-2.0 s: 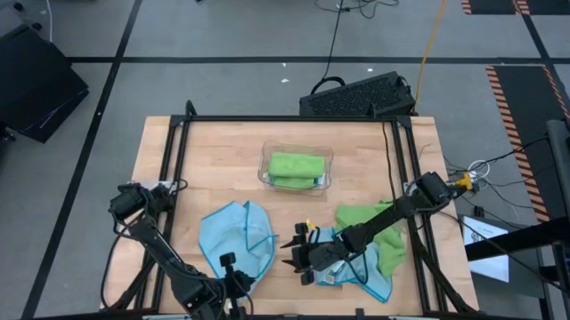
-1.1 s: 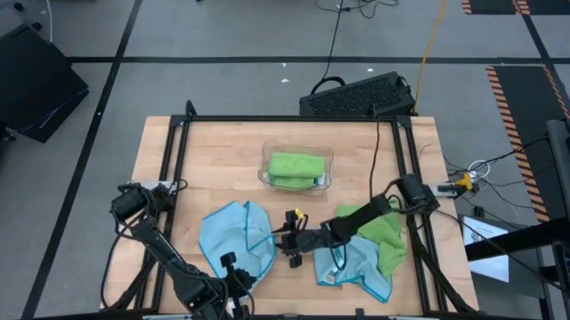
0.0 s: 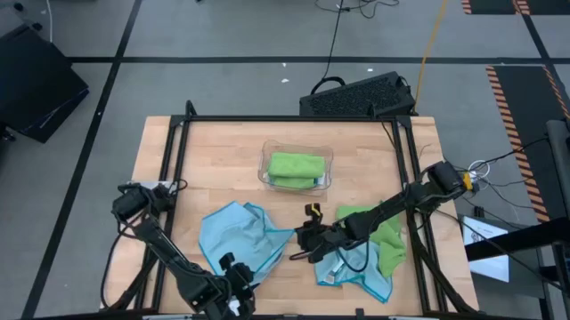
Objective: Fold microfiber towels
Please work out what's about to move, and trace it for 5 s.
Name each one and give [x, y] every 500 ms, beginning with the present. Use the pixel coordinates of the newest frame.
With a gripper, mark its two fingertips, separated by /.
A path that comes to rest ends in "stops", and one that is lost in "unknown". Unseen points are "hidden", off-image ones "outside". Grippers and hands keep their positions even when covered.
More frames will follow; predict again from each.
robot's left gripper: [255, 273]/[259, 284] [255, 273]/[259, 285] [254, 272]/[258, 283] [250, 265]/[254, 275] [251, 268]/[255, 278] [251, 277]/[251, 278] [250, 274]/[251, 277] [249, 275]/[249, 275] [249, 272]/[250, 273] [247, 265]/[249, 269] [243, 271]/[246, 280]
robot's right gripper: [295, 229]/[295, 229] [306, 225]/[306, 225] [311, 228]/[311, 228] stops

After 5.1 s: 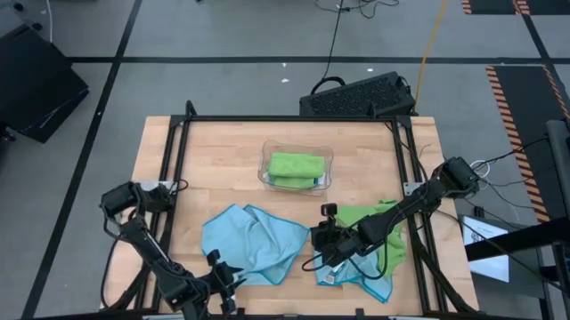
light blue microfiber towel: [252, 245] [252, 245] [253, 246] [255, 246] [256, 246] [256, 246] [255, 246] [265, 250] [276, 256] [269, 263] [263, 258]
robot's left gripper: [244, 269]/[247, 278] [251, 272]/[252, 277] [250, 275]/[250, 275] [250, 275]/[250, 275] [250, 275]/[250, 275] [251, 276]/[251, 276] [251, 276]/[251, 277] [248, 286]/[248, 286] [210, 245]/[210, 246] [211, 252]/[211, 253] [201, 280]/[201, 280]
robot's right gripper: [310, 229]/[310, 228] [310, 229]/[310, 228] [311, 230]/[311, 229] [316, 239]/[314, 232] [324, 246]/[321, 240] [320, 243]/[316, 239] [317, 240]/[317, 239] [310, 245]/[310, 245] [327, 191]/[327, 191] [324, 212]/[324, 212] [324, 244]/[324, 244]

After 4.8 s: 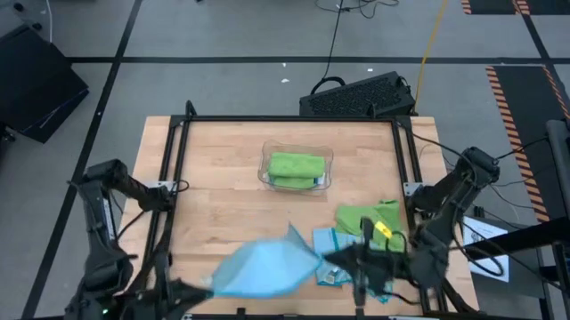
light blue microfiber towel: [265, 267] [260, 248] [255, 232] [259, 233] [264, 236] [256, 240] [259, 251] [259, 247] [259, 242] [258, 235] [257, 231]
robot's left gripper: [214, 293]/[214, 294] [208, 253]/[208, 253] [222, 205]/[222, 206] [230, 220]/[231, 221] [218, 227]/[218, 227] [209, 243]/[209, 244] [208, 231]/[208, 232] [210, 209]/[210, 209] [214, 229]/[214, 230] [211, 204]/[211, 204] [213, 198]/[214, 198]
robot's right gripper: [324, 257]/[324, 257] [302, 209]/[302, 209] [289, 192]/[289, 192] [296, 197]/[296, 197] [314, 202]/[314, 202] [318, 202]/[318, 202] [304, 201]/[304, 201] [282, 181]/[282, 181] [284, 194]/[284, 194] [281, 181]/[281, 181] [275, 169]/[275, 169]

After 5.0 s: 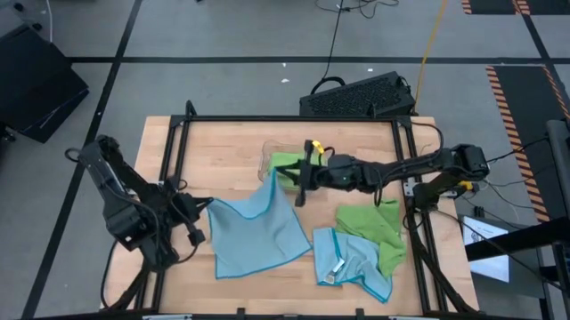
light blue microfiber towel: [256, 231] [258, 235] [260, 239] [261, 241] [263, 240] [262, 253] [260, 265] [259, 278] [261, 257] [263, 243] [264, 240]
robot's left gripper: [214, 197]/[214, 197] [208, 202]/[209, 203] [221, 229]/[221, 229] [220, 237]/[221, 237] [230, 249]/[230, 250] [236, 272]/[236, 273] [244, 302]/[244, 303] [211, 245]/[211, 246] [218, 222]/[219, 222] [208, 212]/[209, 212] [214, 203]/[214, 203]
robot's right gripper: [275, 167]/[275, 167] [282, 179]/[282, 179] [287, 204]/[287, 204] [299, 224]/[299, 224] [295, 224]/[295, 224] [304, 236]/[304, 236] [335, 265]/[335, 265] [306, 217]/[306, 217] [289, 188]/[289, 188] [296, 185]/[296, 185] [291, 182]/[291, 182]

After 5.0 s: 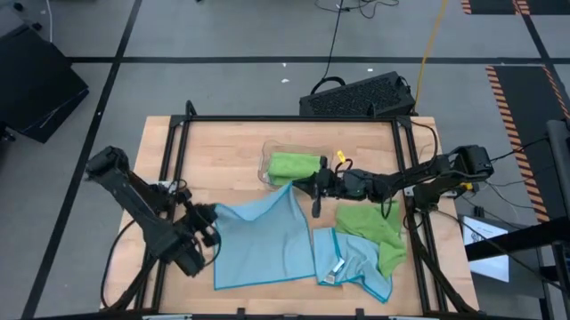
light blue microfiber towel: [264, 240] [261, 241] [261, 246] [261, 248] [261, 251] stops
robot's left gripper: [214, 203]/[214, 203] [208, 195]/[208, 195] [212, 224]/[212, 224] [215, 245]/[215, 245] [212, 248]/[212, 248] [211, 254]/[211, 254] [210, 260]/[210, 260] [212, 266]/[212, 267] [213, 269]/[213, 269] [215, 273]/[215, 273] [218, 279]/[218, 281]
robot's right gripper: [291, 182]/[291, 182] [291, 191]/[291, 191] [294, 208]/[294, 208] [298, 227]/[298, 227] [297, 229]/[297, 229] [303, 237]/[303, 237] [305, 242]/[305, 242] [306, 245]/[306, 245] [308, 252]/[308, 252] stops

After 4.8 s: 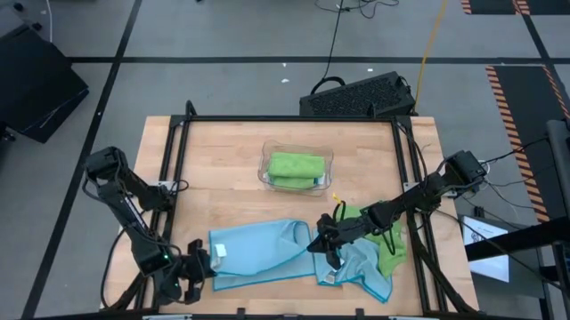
light blue microfiber towel: [262, 253] [262, 253] [262, 253] [262, 253] [261, 254] [260, 255] [259, 257] [258, 258] [256, 258] [251, 246] [252, 244]
robot's left gripper: [216, 275]/[216, 276] [219, 278]/[219, 287] [230, 261]/[230, 273] [239, 245]/[240, 256] [232, 240]/[234, 250] [230, 241]/[232, 251] [224, 245]/[226, 255] [229, 251]/[228, 262] [218, 242]/[219, 253] [220, 219]/[224, 228] [218, 205]/[223, 214]
robot's right gripper: [307, 250]/[307, 249] [308, 252]/[308, 247] [304, 246]/[305, 238] [294, 245]/[296, 239] [292, 240]/[295, 235] [295, 237]/[295, 237] [304, 233]/[304, 231] [290, 234]/[292, 227] [279, 254]/[278, 250] [282, 252]/[282, 251] [273, 253]/[273, 251]

